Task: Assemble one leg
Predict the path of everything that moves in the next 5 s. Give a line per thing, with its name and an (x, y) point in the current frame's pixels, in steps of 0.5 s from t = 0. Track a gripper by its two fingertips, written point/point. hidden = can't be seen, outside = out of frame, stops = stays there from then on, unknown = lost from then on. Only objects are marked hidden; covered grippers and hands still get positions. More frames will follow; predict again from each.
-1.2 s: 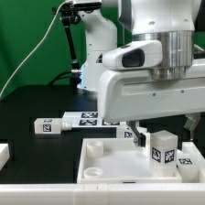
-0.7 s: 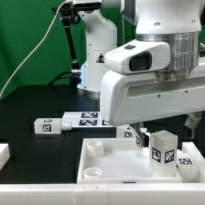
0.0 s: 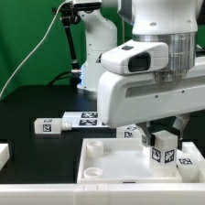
gripper: (152, 145)/(173, 139) (155, 143)/(172, 141) (157, 141)/(176, 142) (162, 140)/(177, 144) (156, 138)/(184, 147) (151, 139)/(191, 145) (148, 144)/(191, 143) (148, 147)/(186, 140) (153, 147)/(178, 141) (158, 145)/(174, 142) (159, 143)/(177, 143)

